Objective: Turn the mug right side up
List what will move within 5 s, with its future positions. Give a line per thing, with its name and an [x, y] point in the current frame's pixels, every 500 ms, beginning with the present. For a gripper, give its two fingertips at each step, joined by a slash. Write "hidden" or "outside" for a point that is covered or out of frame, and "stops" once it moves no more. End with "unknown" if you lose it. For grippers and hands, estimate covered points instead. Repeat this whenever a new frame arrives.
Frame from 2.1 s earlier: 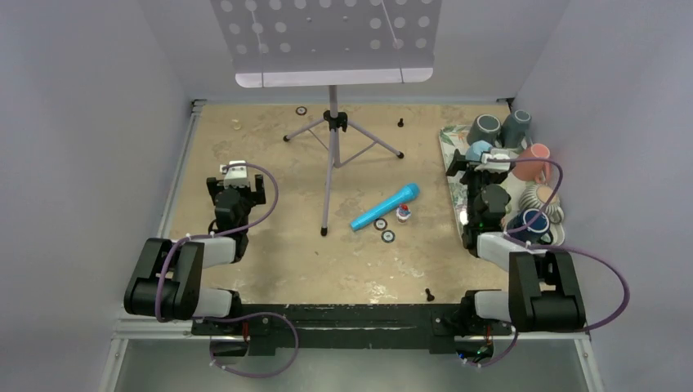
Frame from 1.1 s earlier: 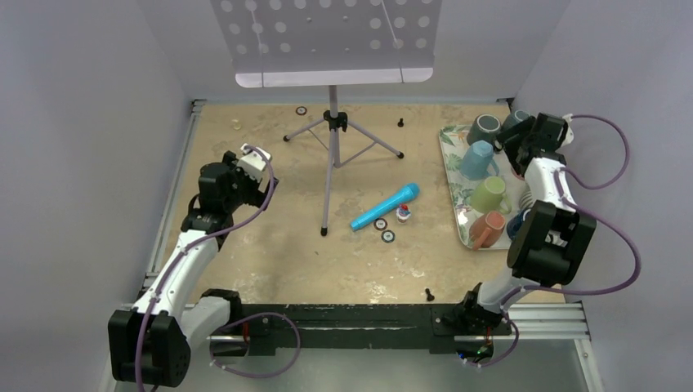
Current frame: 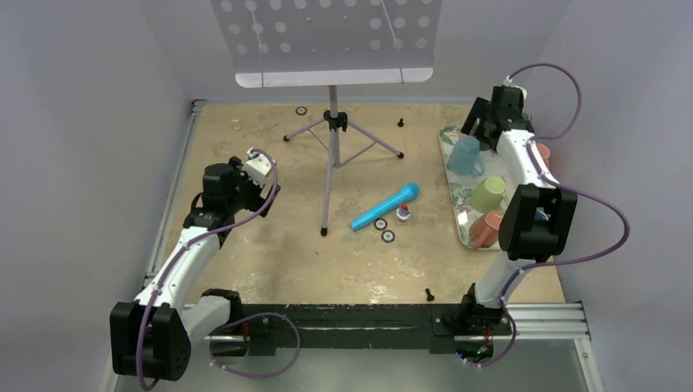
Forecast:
light blue mug: [466, 157] [463, 156] [460, 155] [458, 149] [457, 146] [456, 147] [457, 147] [457, 146] [458, 147] [457, 143] [457, 141]
robot's left gripper: [246, 178]/[272, 196] [247, 178]/[273, 196] [245, 178]/[271, 197] [242, 178]/[268, 196] [240, 179]/[266, 198] [240, 179]/[266, 198] [242, 179]/[266, 200] [246, 186]/[269, 209] stops
robot's right gripper: [470, 131]/[499, 142] [472, 160]/[502, 159] [477, 158]/[492, 154] [474, 156]/[484, 153] [475, 151]/[476, 151] [480, 154]/[481, 154] [477, 153]/[477, 153] [477, 155]/[478, 155] [475, 160]/[477, 161] [471, 160]/[473, 160] [471, 150]/[500, 153]

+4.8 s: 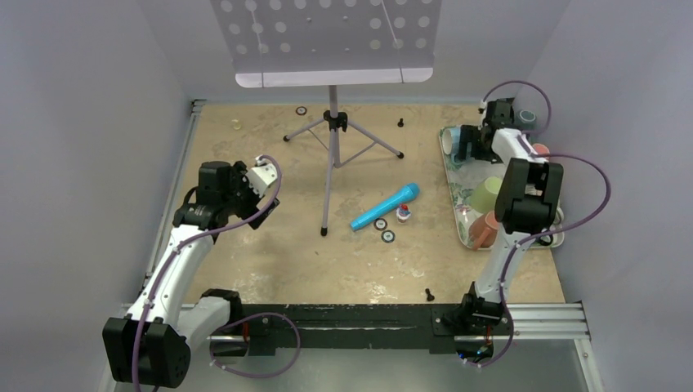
light blue mug: [457, 141] hidden [469, 141] [465, 139] [439, 154] [314, 212] [268, 212] [253, 206] [258, 217] [259, 208] [259, 208]
robot's left gripper: [246, 187]/[268, 211] [246, 187]/[268, 211] [245, 187]/[267, 211] [244, 189]/[266, 213] [250, 196]/[269, 224] [250, 204]/[270, 234] [234, 198]/[258, 217] [241, 192]/[242, 192] [244, 202]/[245, 203] [243, 196]/[251, 199] [231, 189]/[254, 201]
robot's right gripper: [463, 159]/[491, 162] [445, 133]/[476, 129] [447, 148]/[467, 140] [466, 139]/[466, 139] [454, 150]/[454, 150] [326, 203]/[326, 203] [274, 204]/[274, 204] [262, 198]/[269, 194] [316, 196]/[344, 181] [443, 155]/[475, 163] [511, 167]/[528, 196]

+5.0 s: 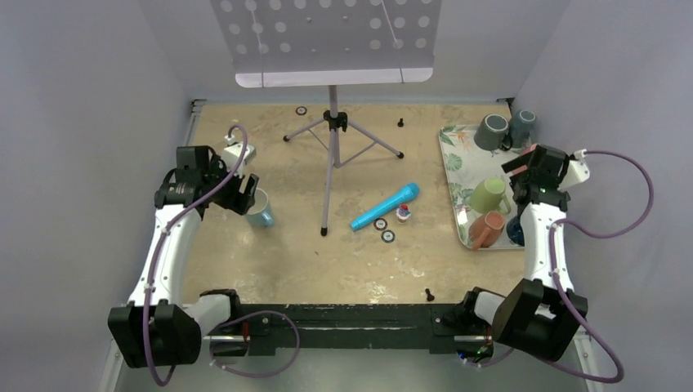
light green mug: [488, 195] [483, 195] [480, 194] [480, 194] [478, 195] [476, 195] stops
robot's left gripper: [231, 189]/[254, 202] [227, 197]/[250, 210] [224, 202]/[249, 214] [225, 203]/[250, 216] [232, 204]/[255, 218] stops
robot's right gripper: [512, 169]/[528, 198] [503, 189]/[510, 216] [495, 173]/[507, 200] [480, 149]/[510, 166] [455, 176]/[488, 181] [467, 182]/[498, 188] [464, 176]/[491, 182] [468, 162]/[499, 173] [492, 169]/[506, 193] [484, 174]/[492, 199] [484, 179]/[489, 198]

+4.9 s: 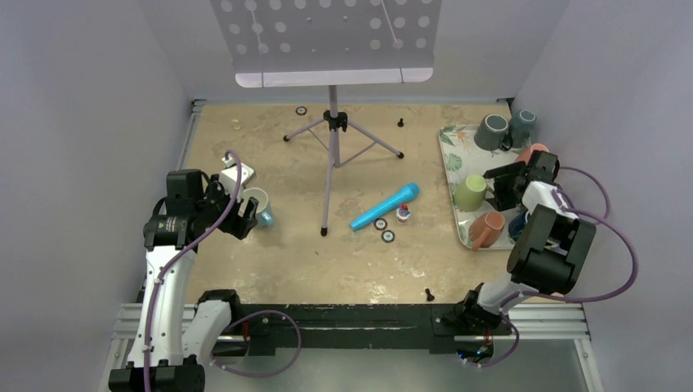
light green mug: [471, 193] [474, 197] [476, 196] [459, 182] [383, 193] [306, 200] [295, 196] [247, 205] [202, 209] [203, 217] [204, 218]
robot's left gripper: [235, 206]/[257, 221] [234, 206]/[256, 221] [234, 206]/[256, 221] [233, 208]/[256, 225] [256, 195]/[273, 224] [274, 190]/[282, 220] [285, 210]/[285, 211] [237, 221]/[238, 222] [202, 216]/[203, 216] [208, 220]/[214, 224] [197, 204]/[217, 216]
robot's right gripper: [483, 178]/[488, 199] [484, 185]/[484, 186] [481, 174]/[482, 175] [453, 156]/[455, 157] [371, 178]/[372, 177] [294, 192]/[294, 190] [284, 184]/[285, 181] [313, 161]/[338, 150] [411, 151]/[436, 160] [491, 154]/[507, 175] [501, 105]/[521, 121]

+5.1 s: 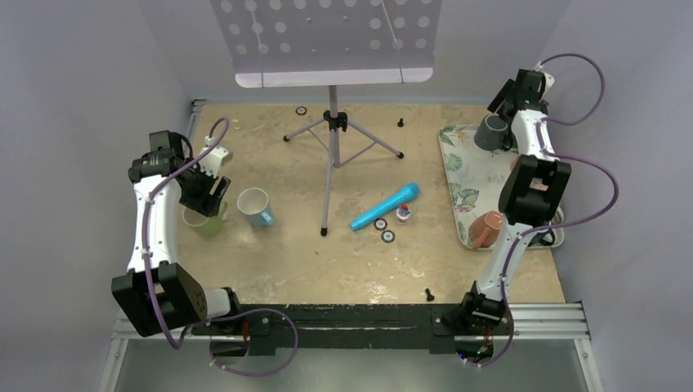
dark grey patterned mug: [492, 132] [491, 133] [455, 137] [459, 139] [460, 139] [463, 137] [479, 110] [452, 100] [343, 128] [247, 152] [238, 185]
robot's left gripper: [196, 201]/[217, 212] [197, 201]/[219, 213] [196, 199]/[219, 211] [201, 200]/[223, 213] [201, 201]/[223, 215] [205, 206]/[227, 221] [230, 182]/[250, 205] [255, 188]/[269, 223] [252, 176]/[265, 211] [250, 165]/[257, 178] [238, 185]/[241, 187]
robot's right gripper: [497, 111]/[518, 124] [491, 116]/[510, 123] [456, 126]/[475, 131] [460, 143]/[480, 148] [466, 152]/[481, 153] [474, 150]/[476, 150] [493, 126]/[496, 128] [466, 121]/[469, 120] [329, 152]/[330, 150] [257, 172]/[258, 169] [264, 198]/[286, 171]

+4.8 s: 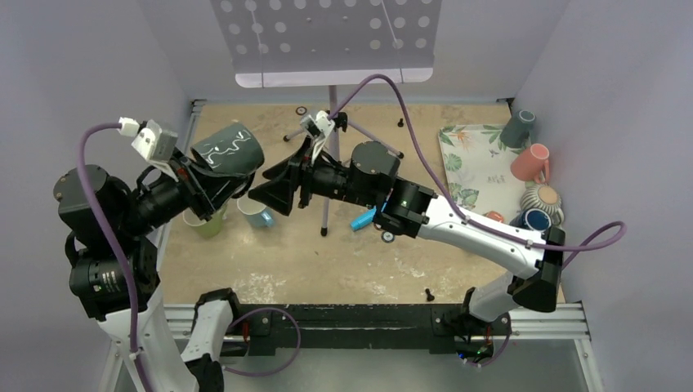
dark grey patterned mug: [228, 154] [256, 247] [257, 252] [258, 256] hidden hidden hidden [258, 256] stops
salmon pink mug: [532, 164] [532, 164] [532, 164] [531, 164] [528, 164] [527, 164] [508, 161] [501, 159] hidden [488, 107] [411, 143]
robot's left gripper: [244, 169]/[247, 171] [251, 257]/[253, 260] [253, 266]/[253, 269] [254, 262]/[255, 272] [262, 239]/[267, 264] [262, 243]/[267, 267] [262, 240]/[267, 265] [260, 239]/[266, 265] [259, 240]/[265, 266] [255, 200]/[274, 231] [275, 186]/[287, 228]
robot's right gripper: [250, 191]/[263, 174] [322, 175]/[354, 161] [409, 151]/[442, 158] [490, 131]/[515, 153] [525, 135]/[547, 157] [527, 144]/[550, 161] [484, 142]/[510, 157] [490, 157]/[508, 168] [500, 171]/[503, 173] [499, 110]/[503, 112] [397, 167]/[398, 162]

